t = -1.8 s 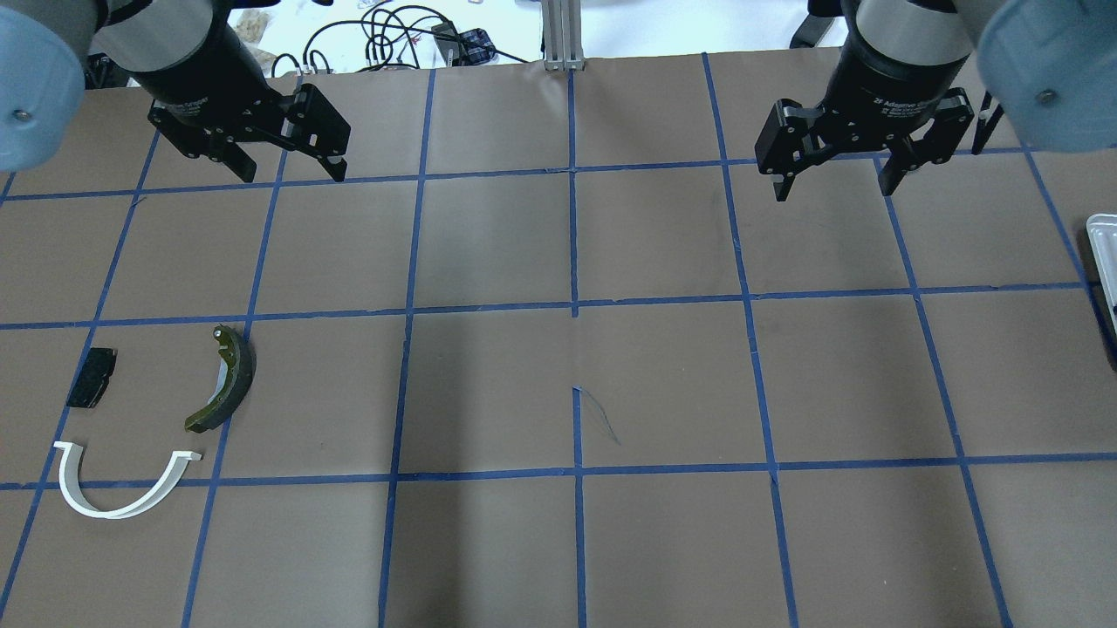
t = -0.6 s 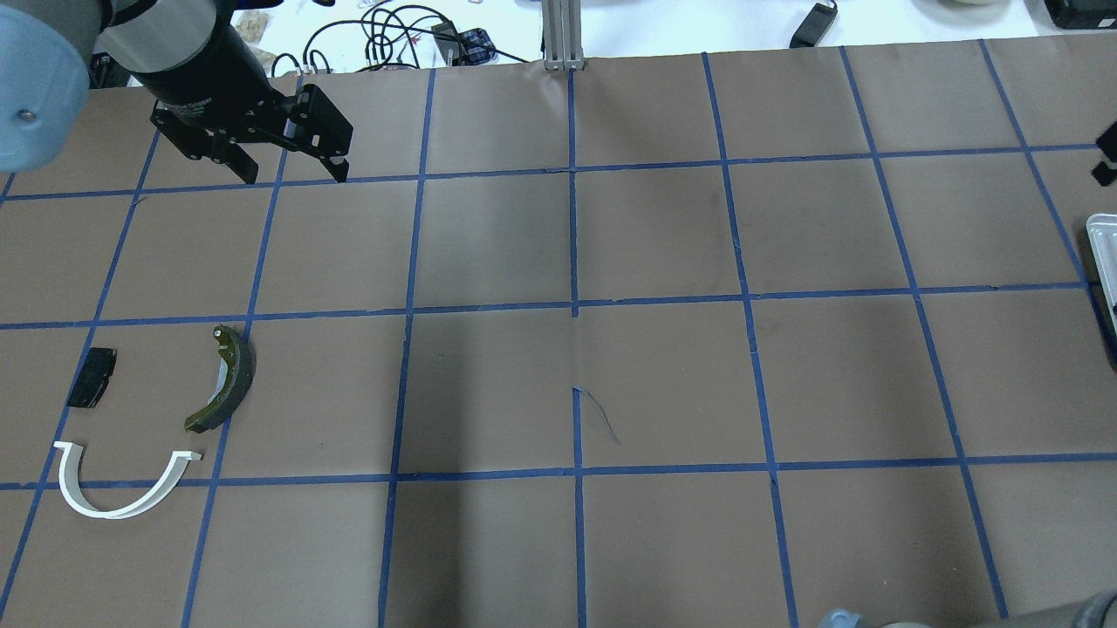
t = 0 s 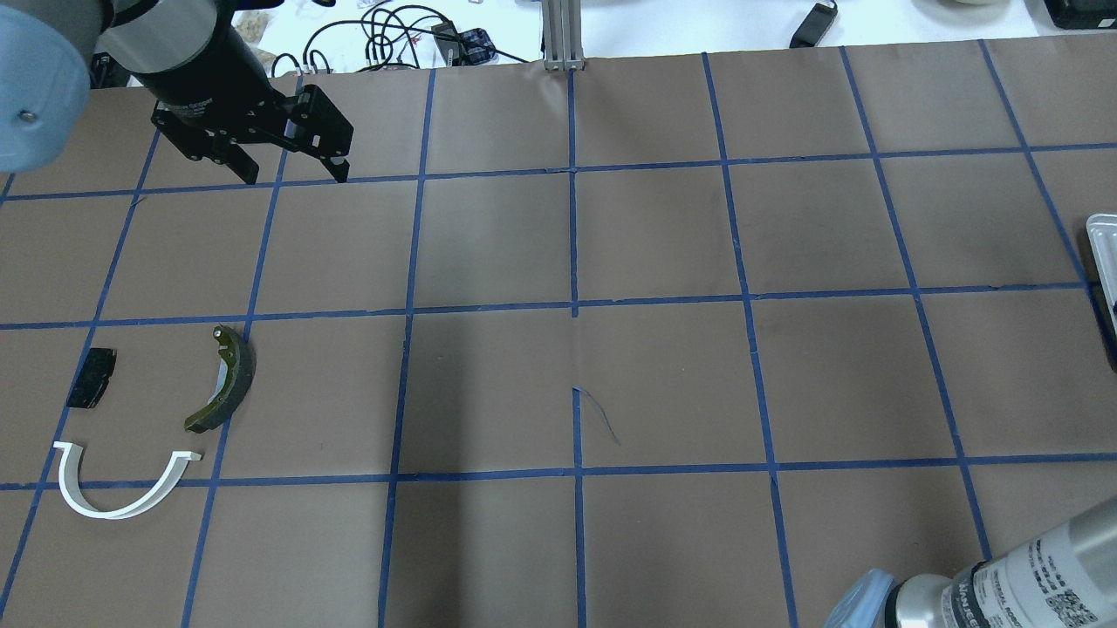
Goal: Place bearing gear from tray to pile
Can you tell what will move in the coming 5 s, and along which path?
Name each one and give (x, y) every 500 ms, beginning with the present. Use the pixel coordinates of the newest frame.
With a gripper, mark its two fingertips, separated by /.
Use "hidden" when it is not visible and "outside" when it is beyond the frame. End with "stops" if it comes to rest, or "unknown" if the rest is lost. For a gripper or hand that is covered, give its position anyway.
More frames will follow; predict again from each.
small black bearing gear: hidden hidden hidden hidden hidden hidden (956, 198) (728, 218) (645, 272) (562, 326) (525, 351)
robot's right gripper: outside outside outside outside outside outside (960, 196)/(976, 193) (716, 222)/(732, 222) (544, 298)/(561, 299) (525, 341)/(549, 341) (649, 244)/(712, 237)

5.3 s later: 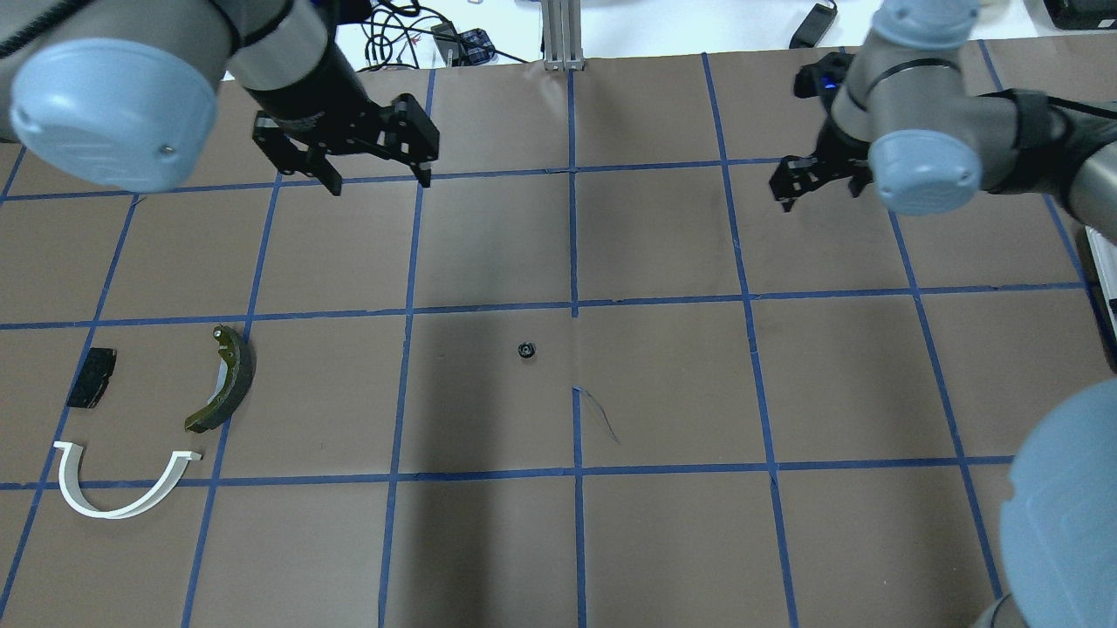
small black bearing gear: (525, 351) (525, 351) (525, 351) (525, 351) (525, 351) (525, 351) (457, 332) (300, 309) (143, 286) hidden hidden
robot's left gripper: (345, 189)/(426, 181) (480, 286)/(550, 281) (488, 344)/(551, 341) (497, 349)/(558, 345) (499, 350)/(558, 346) (525, 352)/(541, 351) (495, 310)/(512, 310) (315, 256)/(334, 257) (129, 279)/(148, 282) (89, 353)/(106, 356) (97, 376)/(122, 379)
robot's right gripper: (789, 207)/(853, 194) (1031, 224)/(1092, 194) outside outside outside outside outside outside outside outside (998, 233)/(1004, 220)

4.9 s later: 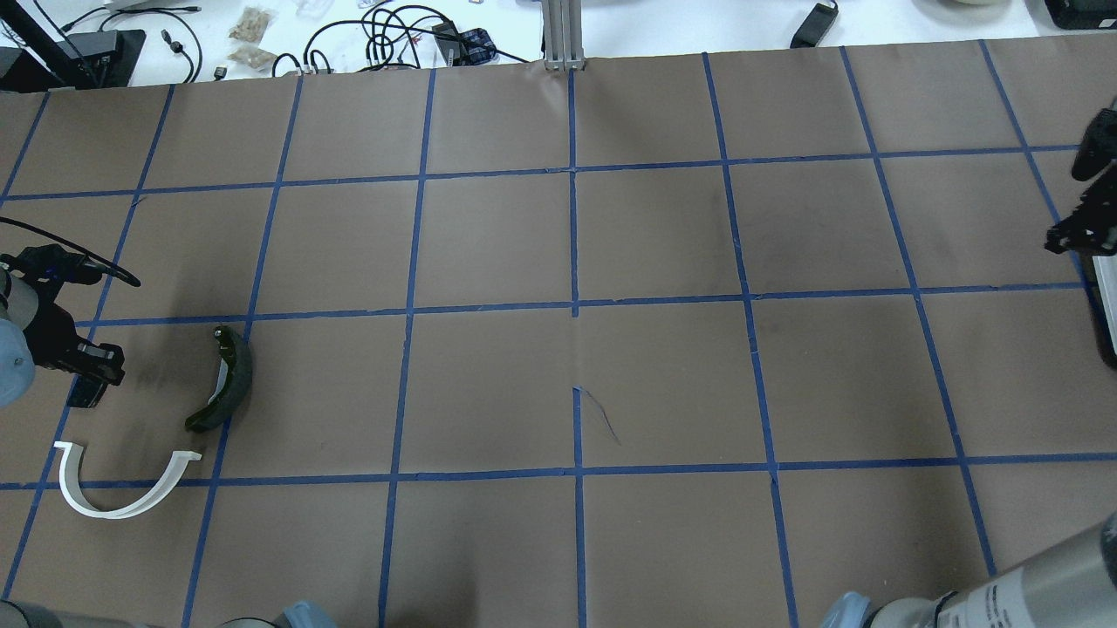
small black bearing gear: (1051, 246) (821, 230) (625, 280) (559, 316) (550, 326) (550, 326) (550, 326) hidden (550, 326) hidden hidden
robot's left gripper: (100, 376)/(117, 378) (69, 357)/(131, 366) (95, 271)/(167, 278) (148, 257)/(225, 262) (201, 284)/(280, 281) (362, 312)/(435, 307) (454, 346)/(519, 340) (502, 331)/(563, 324) (517, 322)/(576, 317) (524, 324)/(571, 321) (538, 318)/(554, 317)
robot's right gripper: (1062, 246)/(1067, 232) (825, 223)/(835, 212) (621, 275)/(636, 268) (554, 329)/(570, 326) (558, 290)/(611, 283) (622, 194)/(692, 190) (663, 159)/(739, 154) (702, 171)/(786, 165) (733, 170)/(821, 167) (727, 184)/(815, 185) (725, 168)/(813, 168)

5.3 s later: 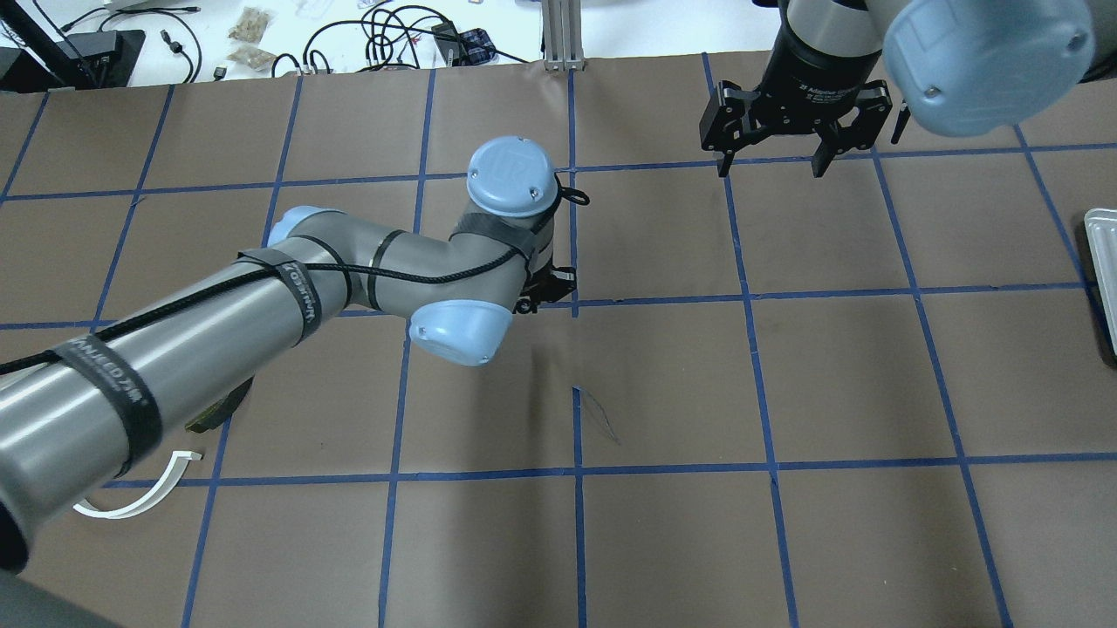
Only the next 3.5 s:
small black bearing gear: hidden (298, 312) hidden hidden (169, 401) stops
robot's left gripper: (517, 306)/(533, 306) (379, 301)/(397, 302) (166, 340)/(183, 344) (150, 388)/(166, 391) (133, 382)/(166, 387) (104, 301)/(174, 307) (190, 219)/(282, 222) (259, 217)/(350, 215)
robot's right gripper: (725, 172)/(813, 172) (724, 179)/(811, 179) (724, 179)/(812, 178) (725, 178)/(812, 178) (725, 177)/(813, 176) (726, 181)/(814, 180) (729, 195)/(818, 194) (731, 174)/(819, 174)

